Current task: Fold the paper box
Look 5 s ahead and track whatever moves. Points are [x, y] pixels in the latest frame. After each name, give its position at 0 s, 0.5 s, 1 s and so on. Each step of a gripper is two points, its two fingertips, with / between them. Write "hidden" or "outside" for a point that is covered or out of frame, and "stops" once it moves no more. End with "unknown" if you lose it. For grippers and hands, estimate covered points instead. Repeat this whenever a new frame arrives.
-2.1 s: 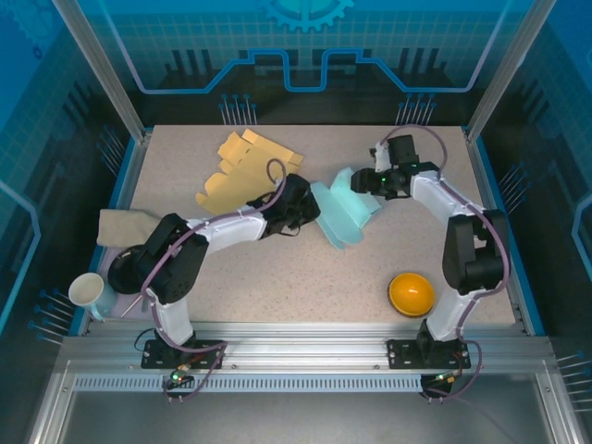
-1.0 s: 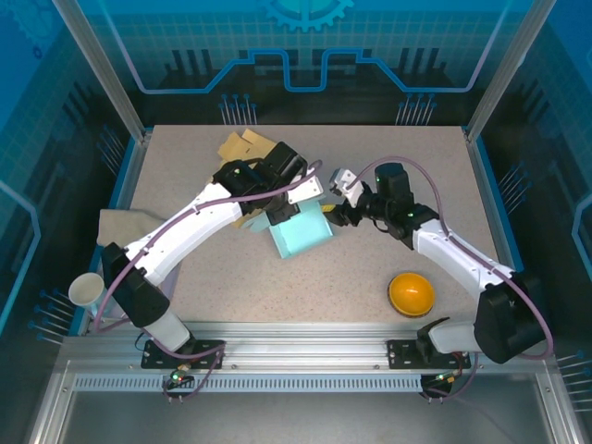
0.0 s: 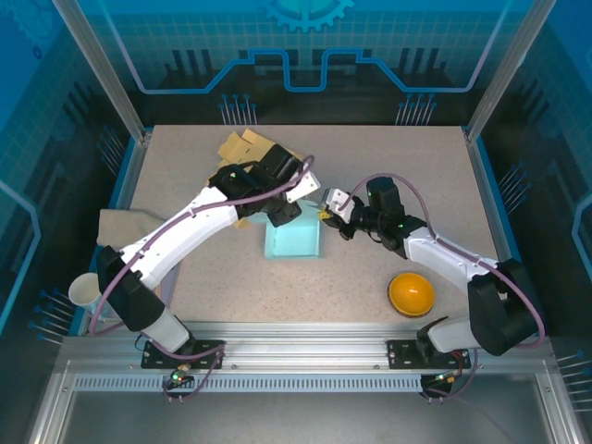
light blue paper box: [291, 228] [293, 223] [294, 220] [298, 220] [303, 223] [301, 226] [301, 234] [302, 243] stops
robot's left gripper: [284, 197]/[292, 210] [205, 177]/[232, 168] [241, 193]/[261, 179] [261, 208]/[279, 195] [263, 218]/[278, 201] [263, 219]/[277, 197] [269, 224]/[281, 208] [273, 234]/[287, 222] [275, 238]/[287, 228] [275, 251]/[286, 242] [275, 252]/[285, 243]
robot's right gripper: [320, 213]/[320, 213] [325, 211]/[325, 211] [324, 208]/[324, 208] [328, 207]/[328, 207] [324, 204]/[324, 204] [319, 210]/[319, 210] [321, 220]/[321, 220] [324, 228]/[325, 228] [325, 236]/[326, 235] [323, 248]/[328, 245] [327, 260]/[339, 251]

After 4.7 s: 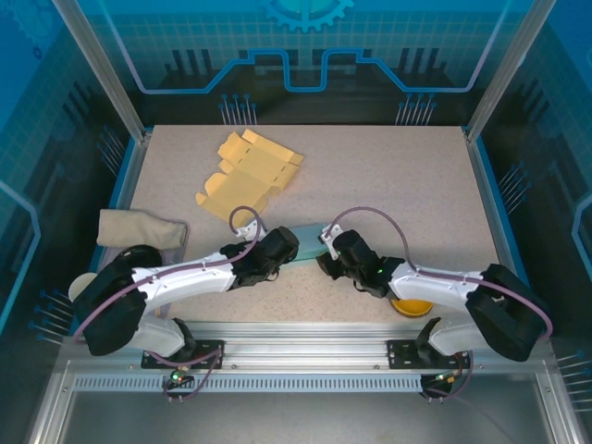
light blue paper box: [302, 244] [302, 245] [303, 245] [308, 244] [311, 242] [311, 240] stops
robot's left gripper: [275, 252]/[286, 243] [274, 252]/[285, 244] [275, 251]/[286, 244] [271, 253]/[285, 244] [268, 257]/[287, 244] [267, 248]/[291, 236] [279, 246]/[306, 227] [280, 255]/[306, 236] [279, 262]/[303, 244] [283, 259]/[304, 243] [288, 253]/[306, 240]
robot's right gripper: [321, 255]/[331, 248] [334, 261]/[348, 253] [328, 229]/[347, 224] [320, 240]/[338, 236] [324, 240]/[342, 237] [326, 239]/[344, 237] [329, 242]/[347, 241] stops

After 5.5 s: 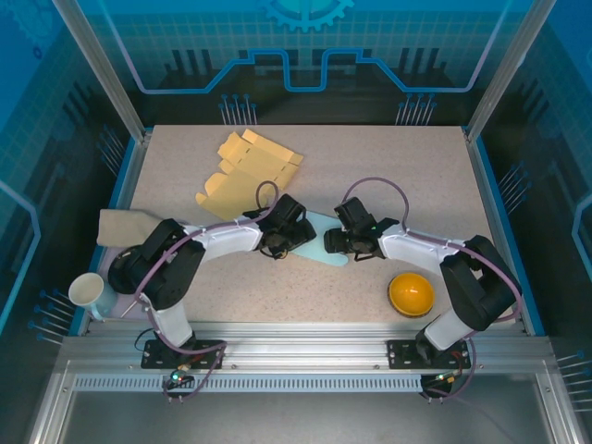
robot's left gripper: [287, 249]/[308, 237] [284, 243]/[309, 235] [280, 234]/[308, 223] [290, 242]/[316, 230] [292, 243]/[317, 232] [295, 241]/[315, 232] [286, 241]/[310, 230] [284, 242]/[313, 229] [287, 241]/[312, 221] [289, 244]/[312, 221] [290, 249]/[312, 227]
robot's right gripper: [330, 242]/[348, 241] [335, 240]/[352, 238] [339, 237]/[356, 233] stops

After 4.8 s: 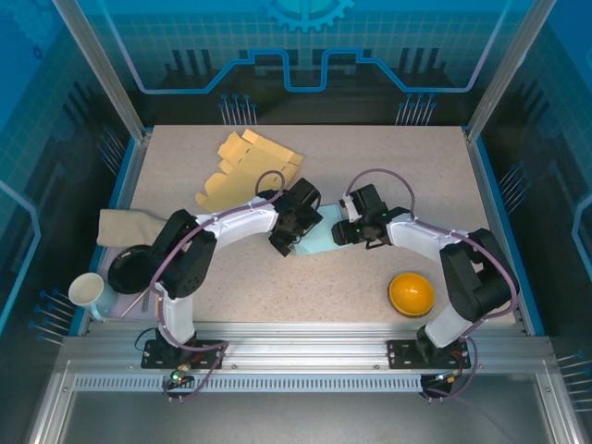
robot's right gripper: [337, 235]/[353, 231] [337, 235]/[352, 232] [335, 236]/[351, 232] [344, 241]/[360, 237] [340, 230]/[355, 227] [335, 234]/[348, 233] [333, 237]/[343, 237] [333, 240]/[344, 241] [331, 241]/[341, 241] stops

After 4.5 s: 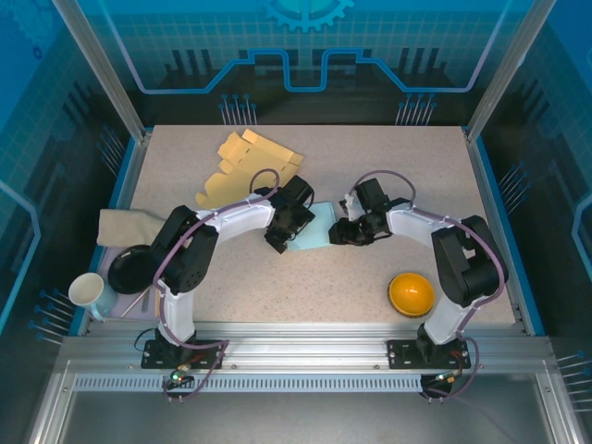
light blue paper box: [309, 226] [309, 226] [308, 226] [307, 224] [305, 221] [305, 221] [305, 221] [301, 218] [295, 214] [296, 216] [301, 222]
robot's left gripper: [284, 245]/[304, 224] [283, 245]/[303, 224] [283, 245]/[303, 224] [284, 245]/[303, 224] [282, 242]/[301, 221] [281, 241]/[301, 220] [281, 241]/[301, 220] [281, 241]/[300, 220] [274, 234]/[291, 213] [277, 236]/[296, 215] [290, 251]/[314, 234]
robot's right gripper: [330, 241]/[339, 241] [331, 241]/[338, 241] [332, 240]/[339, 240] [333, 239]/[340, 238] [330, 233]/[338, 234] [329, 235]/[337, 236] [334, 234]/[338, 235] [328, 234]/[328, 234] [311, 225]/[312, 225] [317, 226]/[318, 227] [332, 228]/[333, 229]

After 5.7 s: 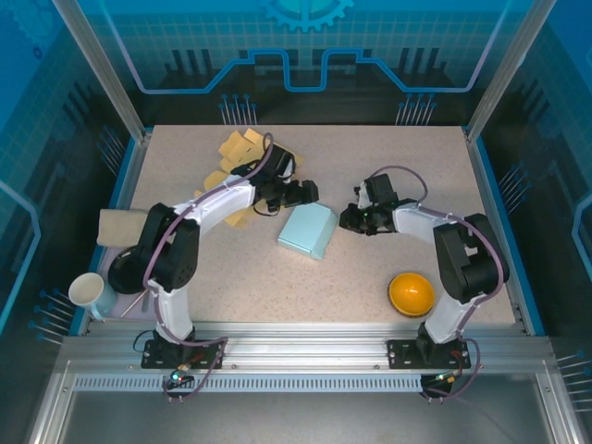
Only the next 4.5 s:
light blue paper box: [308, 230] [308, 232] [308, 232] [306, 227] [308, 222] [315, 230] [323, 242] stops
robot's left gripper: [288, 204]/[313, 199] [292, 205]/[316, 204] [297, 209]/[318, 207] [302, 205]/[322, 202] [314, 186]/[332, 183] [310, 210]/[329, 204] [294, 222]/[317, 214] [296, 256]/[320, 248] [297, 262]/[320, 254] [300, 265]/[322, 254]
robot's right gripper: [341, 224]/[342, 224] [337, 223]/[339, 224] [336, 223]/[337, 223] [331, 224]/[332, 224] [330, 224]/[332, 225] [342, 225]/[343, 226] [348, 227]/[349, 227] [350, 256]/[351, 256] [342, 270]/[343, 270] [339, 268]/[340, 269]

